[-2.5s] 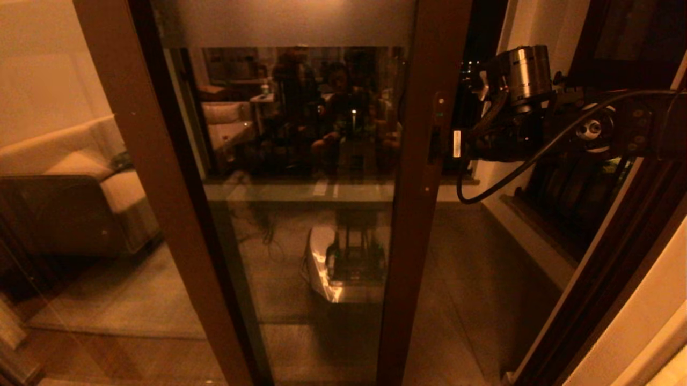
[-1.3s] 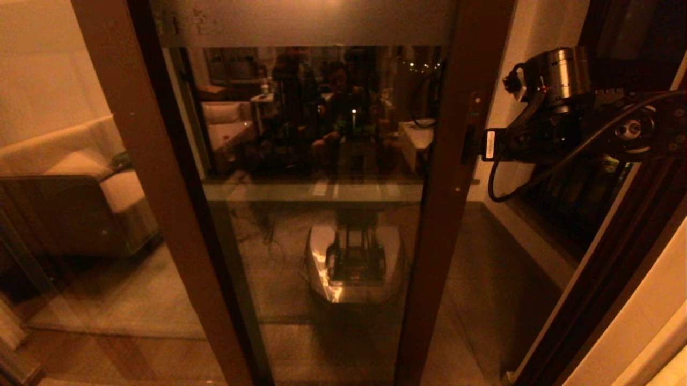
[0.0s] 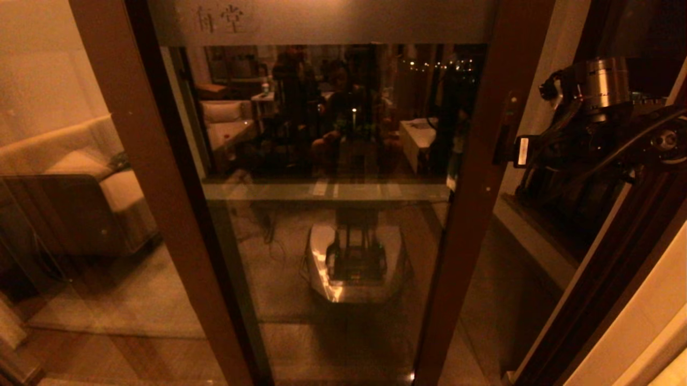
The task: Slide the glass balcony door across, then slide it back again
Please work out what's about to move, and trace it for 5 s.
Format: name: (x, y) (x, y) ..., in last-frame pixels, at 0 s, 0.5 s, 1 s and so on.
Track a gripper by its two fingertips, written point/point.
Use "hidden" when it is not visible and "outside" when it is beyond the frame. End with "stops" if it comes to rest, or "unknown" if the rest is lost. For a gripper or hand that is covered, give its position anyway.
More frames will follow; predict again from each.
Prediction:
robot's right gripper: (520, 148)/(522, 148) (535, 149)/(537, 149) (552, 150)/(554, 151) (554, 152)/(556, 152) (543, 142)/(545, 142) (533, 133)/(535, 133) (513, 134)/(514, 134) (496, 137)/(498, 137) (489, 139)/(491, 139) (498, 142)/(500, 142) (508, 144)/(510, 144)

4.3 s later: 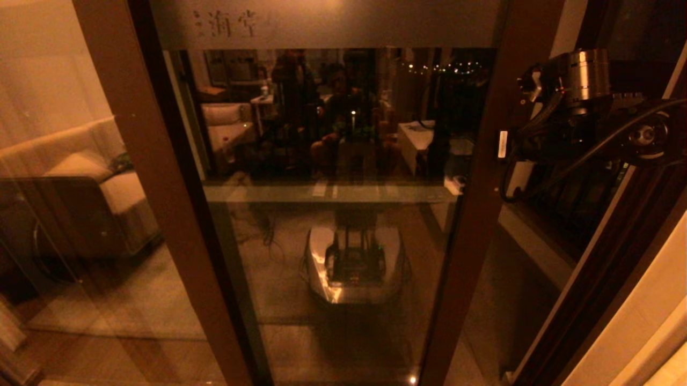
robot's right gripper: (495, 141)/(496, 141) (504, 142)/(506, 143) (505, 133)/(507, 133) (505, 124)/(507, 124) (504, 137)/(506, 137) (507, 141)/(509, 141) (505, 139)/(507, 138) (502, 140)/(504, 140) (502, 141)/(503, 141) (505, 142)/(507, 142) (508, 142)/(510, 142)

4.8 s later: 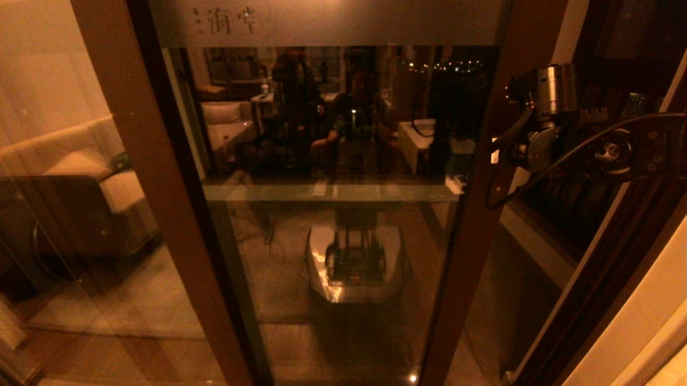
framed glass sliding door: (273, 187) (274, 187) (276, 188) (283, 189) (298, 188) (316, 188) (327, 188) (332, 188) (339, 188) (348, 186) (351, 186)
robot's right gripper: (506, 142)/(508, 141) (511, 143)/(512, 142) (515, 144)/(517, 144) (522, 145)/(524, 145) (535, 148)/(537, 148) (552, 149)/(554, 149) (563, 148)/(565, 148) (569, 146)/(571, 146) (582, 143)/(584, 144) (589, 141)/(591, 141) (601, 135)/(603, 136)

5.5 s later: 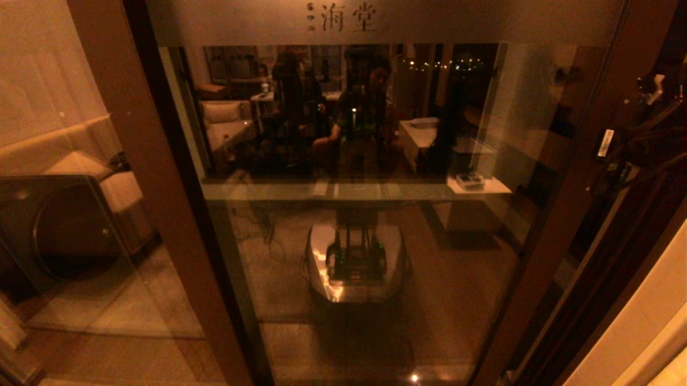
framed glass sliding door: (351, 186) (351, 186) (351, 186) (351, 186) (351, 186) (351, 186) (353, 187) (355, 188) (361, 188) (368, 188) (372, 187)
robot's right gripper: (592, 140)/(594, 140) (579, 143)/(581, 144) (577, 145)/(579, 146) (592, 137)/(594, 137) (598, 139)/(600, 139) (589, 146)/(591, 147) (584, 150)/(586, 151) (587, 150)/(589, 151) (595, 148)/(597, 148) (607, 144)/(609, 145) (612, 144)/(614, 144)

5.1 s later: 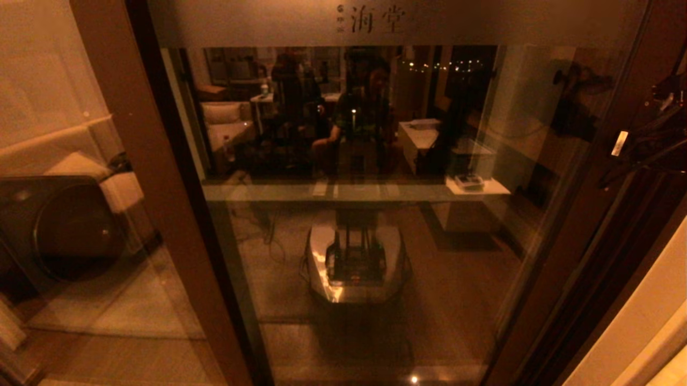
framed glass sliding door: (372, 187) (373, 187) (374, 187) (375, 187) (377, 187) (382, 187) (386, 187) (390, 187) (394, 187) (401, 187) (408, 187)
robot's right gripper: (612, 143)/(614, 144) (617, 139)/(619, 140) (613, 142)/(616, 142) (616, 144)/(618, 144) (623, 142)/(625, 142) (627, 141)/(630, 141) (633, 139)/(635, 140) (641, 139)/(643, 139) (643, 140)/(645, 140) (648, 139)/(651, 140) (651, 139)/(653, 140)

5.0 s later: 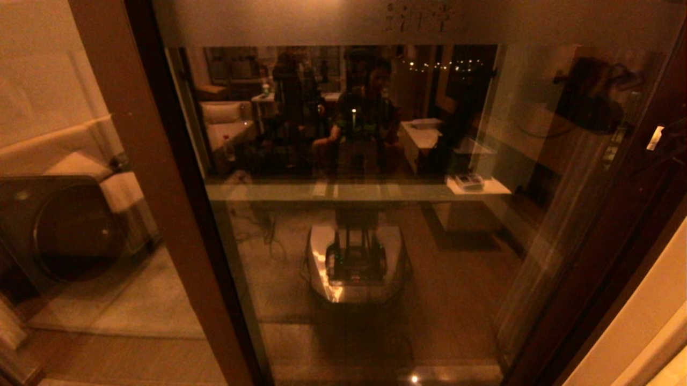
robot's right gripper: (651, 139)/(653, 140) (656, 139)/(658, 140) (659, 139)/(661, 139) (664, 138)/(666, 139) (664, 138)/(666, 139) (667, 134)/(669, 134) (665, 135)/(668, 135) (652, 143)/(654, 143) (638, 143)/(640, 143) (632, 140)/(633, 140) (621, 137)/(622, 138)

